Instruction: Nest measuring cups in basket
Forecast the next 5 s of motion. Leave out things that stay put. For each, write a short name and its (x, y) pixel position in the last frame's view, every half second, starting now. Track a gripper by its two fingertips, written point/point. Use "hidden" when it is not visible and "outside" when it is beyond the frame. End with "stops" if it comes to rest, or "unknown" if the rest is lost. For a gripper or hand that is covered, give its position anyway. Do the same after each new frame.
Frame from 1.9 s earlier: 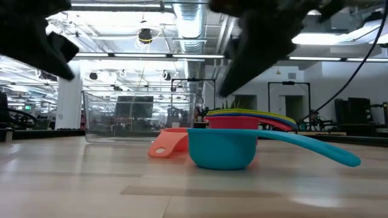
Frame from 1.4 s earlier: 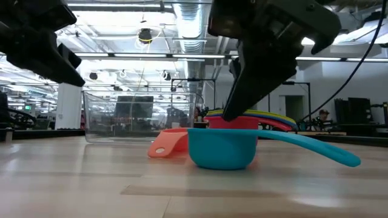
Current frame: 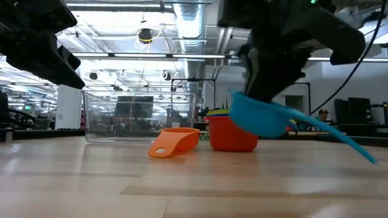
teal measuring cup: (278, 120) (261, 76) (248, 97) (248, 99) (248, 101) (249, 103) (246, 109) (243, 116) stops
robot's left gripper: (82, 86)/(82, 86) (82, 86)/(82, 86) (81, 88)/(81, 88) (80, 90)/(80, 90) (80, 90)/(80, 90) (80, 90)/(80, 90) (80, 90)/(80, 90) (103, 74)/(103, 74) (173, 113)/(173, 113) (169, 124)/(169, 124) (168, 138)/(168, 138)
robot's right gripper: (245, 117)/(245, 117) (235, 73)/(234, 73) (225, 93)/(224, 93) (226, 94)/(222, 93) (227, 95)/(223, 94) (229, 96)/(223, 94) (234, 97)/(225, 92) (338, 91)/(334, 86) (372, 78)/(372, 73) outside outside

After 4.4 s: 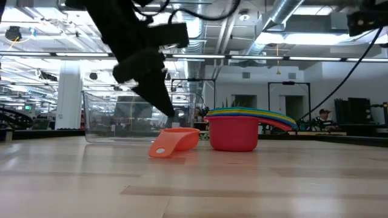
orange measuring cup: (175, 142) (174, 139) (192, 147) stops
clear plastic bin: (139, 117) (139, 113) (141, 117) (141, 117) (141, 117) (138, 117) (135, 117) (132, 117) stops
robot's left gripper: (172, 116)/(172, 116) (164, 147)/(164, 147) (170, 90)/(170, 90) (134, 94)/(134, 94) (118, 82)/(118, 82) (116, 110)/(116, 110) (118, 99)/(118, 99) (156, 25)/(156, 25) (166, 72)/(166, 72) (171, 106)/(171, 106) (181, 128)/(181, 128)

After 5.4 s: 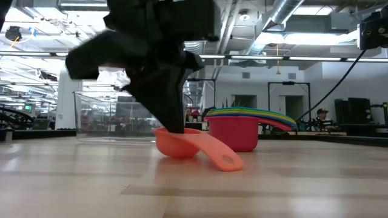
orange measuring cup: (193, 146) (194, 145) (190, 144) (186, 142) stops
robot's left gripper: (179, 136)/(179, 136) (194, 111)/(194, 111) (198, 158)/(198, 158) (196, 123)/(196, 123) (76, 116)/(76, 116) (84, 101)/(84, 101) (90, 97)/(90, 97) stops
robot's right gripper: outside outside outside outside (379, 123)/(374, 116) (333, 126)/(332, 120) (264, 81)/(258, 81) (210, 14)/(192, 24) (190, 60)/(171, 63) (187, 130)/(170, 123) (194, 142)/(182, 136)

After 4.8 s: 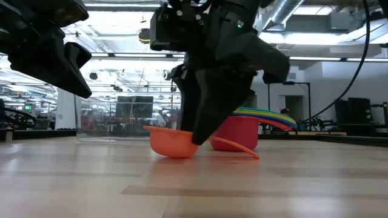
orange measuring cup: (186, 142) (184, 142) (192, 142) (203, 140) (215, 89) (248, 58) (260, 70) (252, 88) (249, 92) (250, 94) (247, 106)
robot's left gripper: (89, 96)/(89, 96) (89, 95)/(89, 95) (89, 95)/(89, 95) (90, 94)/(90, 94) (90, 94)/(90, 94) (96, 91)/(96, 91) (94, 96)/(94, 96) (98, 93)/(98, 93) stops
robot's right gripper: (194, 142)/(182, 136) (194, 141)/(183, 136) (183, 145)/(175, 140) (187, 161)/(183, 158) (197, 104)/(196, 104) (242, 65)/(241, 65) (273, 81)/(273, 80) (234, 88)/(234, 89) (229, 95)/(229, 95) stops

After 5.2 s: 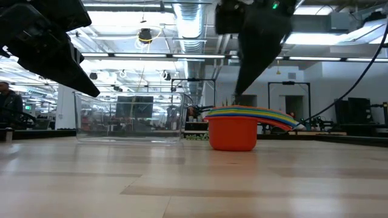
robot's left gripper: (97, 95)/(97, 95) (95, 96)/(95, 96) (89, 94)/(89, 94) stops
robot's right gripper: (235, 93)/(235, 94) outside outside outside outside outside outside (320, 145)/(320, 145) (340, 62)/(332, 67) (322, 86)/(295, 97) (323, 102)/(291, 107)

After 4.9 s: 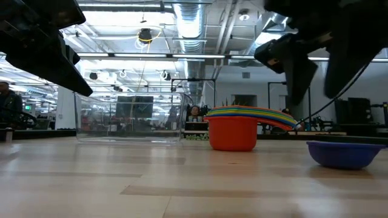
purple measuring cup: (355, 154) (343, 145) (332, 135) (320, 126) (267, 55) (257, 65) (247, 80) (245, 80) (246, 87) (247, 101) (246, 100)
robot's left gripper: (90, 93)/(90, 93) (90, 93)/(90, 93) (90, 93)/(90, 93) (90, 92)/(90, 92) (90, 92)/(90, 92) (95, 89)/(95, 89) (92, 110)/(92, 110) (101, 108)/(101, 108) (109, 89)/(109, 89) stops
robot's right gripper: (328, 97)/(292, 104) (325, 120)/(293, 122) (325, 178)/(297, 171) (284, 134)/(283, 134) (244, 60)/(244, 60) (240, 74)/(240, 74) (230, 86)/(230, 87) (226, 84)/(224, 86) (231, 86)/(229, 88) (227, 103)/(225, 104) (230, 103)/(228, 105)

